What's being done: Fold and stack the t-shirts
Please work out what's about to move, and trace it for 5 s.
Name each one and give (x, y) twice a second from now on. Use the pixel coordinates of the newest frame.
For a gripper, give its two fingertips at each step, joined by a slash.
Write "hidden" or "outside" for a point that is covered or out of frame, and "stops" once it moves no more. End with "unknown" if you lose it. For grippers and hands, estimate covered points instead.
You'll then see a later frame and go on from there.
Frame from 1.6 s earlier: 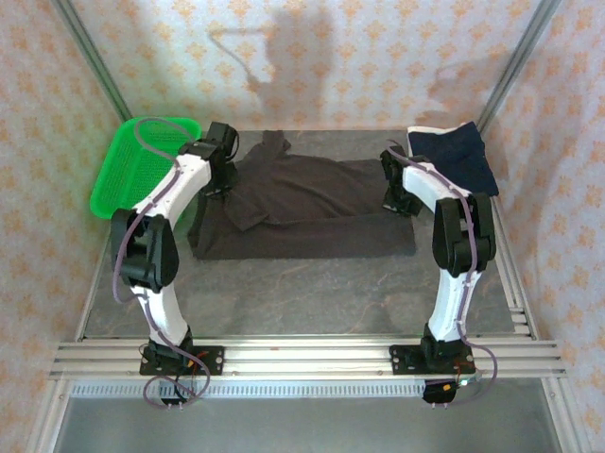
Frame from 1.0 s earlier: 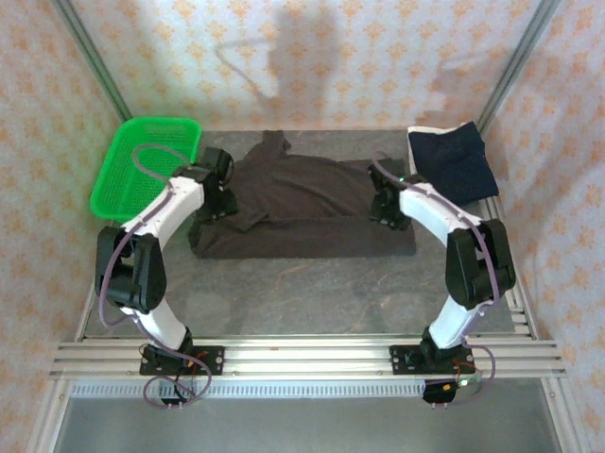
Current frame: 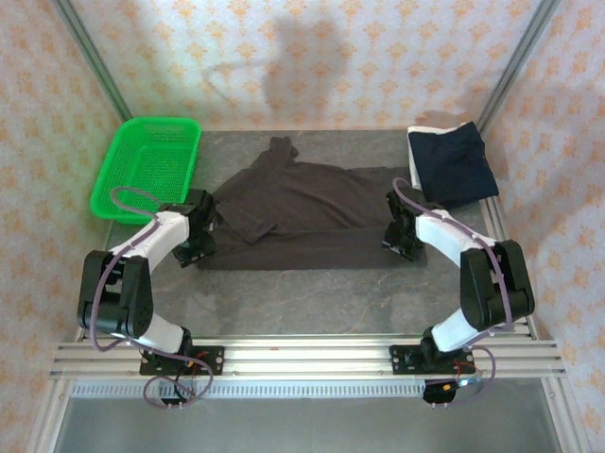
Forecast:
robot's left gripper: (189, 261)/(203, 255) (243, 235)/(260, 230) (259, 222)/(260, 221) (250, 239)/(263, 234) (256, 224)/(263, 222) (252, 241)/(261, 238) (263, 207)/(263, 207) (260, 188)/(276, 186) (232, 209)/(250, 205) (241, 204)/(241, 204) (246, 191)/(248, 191)
robot's right gripper: (391, 247)/(404, 254) (386, 236)/(399, 242) (386, 235)/(399, 240) (386, 234)/(399, 240) (386, 235)/(399, 240) (385, 236)/(399, 241) (385, 236)/(399, 241) (372, 234)/(385, 238) (359, 227)/(373, 230) stops

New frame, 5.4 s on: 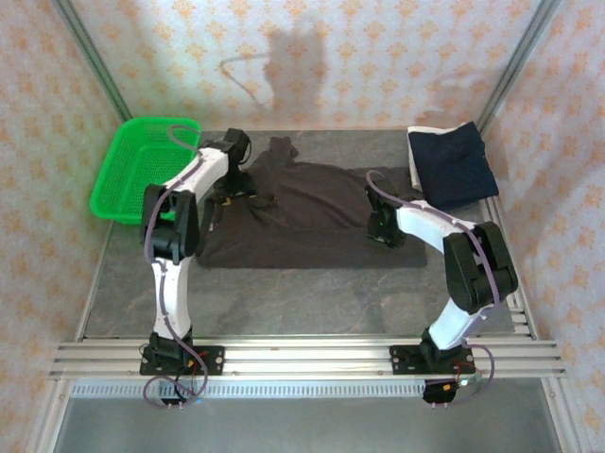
dark grey t-shirt: (308, 217) (308, 217) (304, 221) (302, 225) stops
robot's left gripper: (230, 201)/(249, 196) (224, 260)/(241, 254) (199, 272)/(219, 262) (176, 265)/(189, 256) (188, 257)/(188, 257) (174, 257)/(179, 252) (174, 261)/(181, 256) (175, 254)/(175, 254) (168, 271)/(175, 264) (186, 271)/(200, 261) (192, 275)/(192, 275)
robot's right gripper: (377, 235)/(389, 239) (394, 243)/(405, 248) (402, 257)/(412, 263) (387, 245)/(396, 249) (378, 242)/(386, 245) (388, 250)/(390, 251) (378, 252)/(380, 253) (382, 252)/(382, 252) (391, 253)/(391, 253) stops

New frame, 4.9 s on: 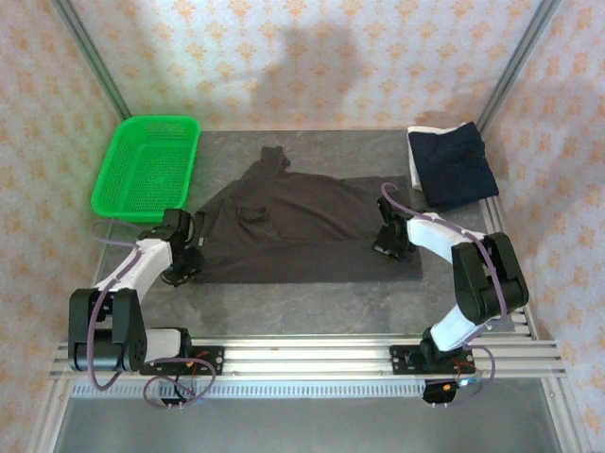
robot's left gripper: (191, 274)/(193, 273) (183, 266)/(183, 266) (177, 256)/(194, 244) (212, 253)/(230, 245) (201, 262)/(224, 251) (241, 229)/(258, 226) (255, 220)/(255, 220) (250, 226)/(263, 226) (259, 220)/(259, 220) (256, 194)/(273, 194) (239, 164)/(258, 159)
robot's right gripper: (390, 253)/(390, 253) (391, 253)/(391, 253) (392, 249)/(392, 249) (391, 250)/(392, 250) (401, 259)/(406, 262) (388, 203)/(403, 209) (386, 202)/(402, 208) (385, 209)/(401, 214) (385, 208)/(400, 214) (383, 193)/(398, 198) (387, 183)/(402, 187)

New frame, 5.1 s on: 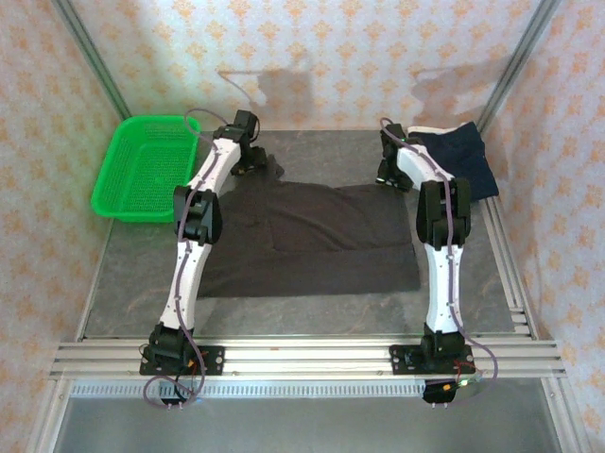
dark grey t-shirt: (302, 238) (302, 238) (301, 231) (300, 252) (299, 253) (298, 255) (298, 255) (300, 244) (302, 238) (307, 236) (303, 251)
robot's left gripper: (242, 169)/(260, 164) (262, 166)/(263, 166) (254, 144)/(254, 144) (234, 204)/(234, 204) (234, 238)/(235, 237) (224, 233)/(245, 226) (242, 232)/(242, 232) (243, 176)/(243, 176) (238, 175)/(238, 175) (234, 184)/(234, 184) (237, 228)/(237, 228)
robot's right gripper: (386, 183)/(401, 187) (392, 184)/(392, 184) (401, 181)/(401, 181) (405, 214)/(405, 214) (404, 229)/(409, 231) (401, 228)/(415, 233) (407, 230)/(407, 230) (409, 196)/(409, 196) (414, 178)/(414, 178) (419, 167)/(419, 167) (415, 219)/(415, 219)

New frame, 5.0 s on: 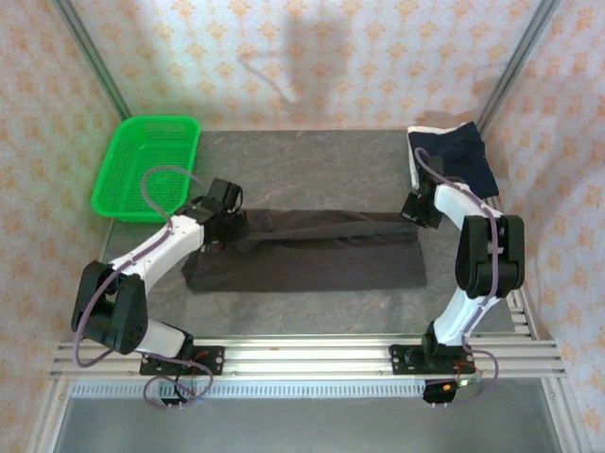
robot's left gripper: (237, 230)/(237, 230) (234, 244)/(240, 243) (233, 228)/(253, 223) (255, 256)/(260, 256) (240, 247)/(262, 241) (261, 235)/(274, 234) (229, 248)/(229, 248) (189, 267)/(211, 254) (215, 226)/(219, 225) (194, 232)/(210, 224) (220, 224)/(239, 217)
robot's right gripper: (415, 220)/(415, 220) (418, 228)/(424, 231) (400, 223)/(409, 227) (400, 234)/(408, 237) (382, 221)/(394, 226) (371, 230)/(383, 234) (375, 232)/(387, 236) (370, 230)/(383, 233) (372, 231)/(384, 235) (386, 232)/(398, 237) (383, 223)/(394, 227)

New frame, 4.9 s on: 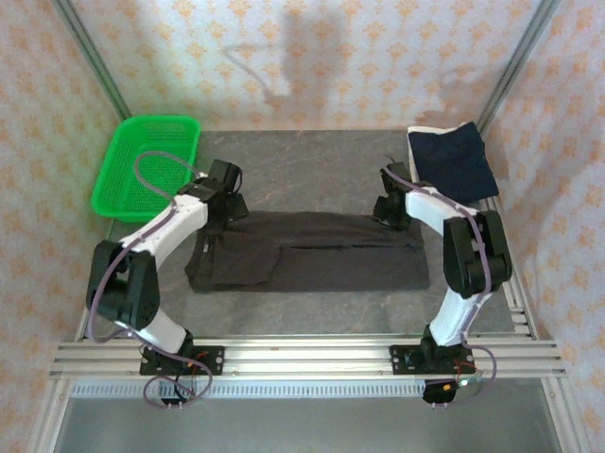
dark grey t-shirt: (307, 251) (307, 251) (307, 251) (318, 238) (325, 230) (325, 231) (323, 229) stops
robot's left gripper: (217, 217)/(237, 210) (209, 233)/(228, 225) (229, 234)/(248, 226) (248, 196)/(262, 190) (252, 175)/(271, 170) (234, 208)/(256, 201) (251, 189)/(267, 183) (278, 162)/(295, 156) (271, 156)/(292, 151) (243, 189)/(267, 183) (252, 269)/(274, 267)
robot's right gripper: (380, 219)/(391, 223) (399, 221)/(411, 226) (372, 219)/(384, 223) (377, 242)/(390, 246) (373, 230)/(388, 235) (341, 245)/(355, 247) (322, 261)/(337, 261) (298, 256)/(312, 256) (334, 248)/(335, 247) (313, 255)/(320, 254) (326, 260)/(327, 259)

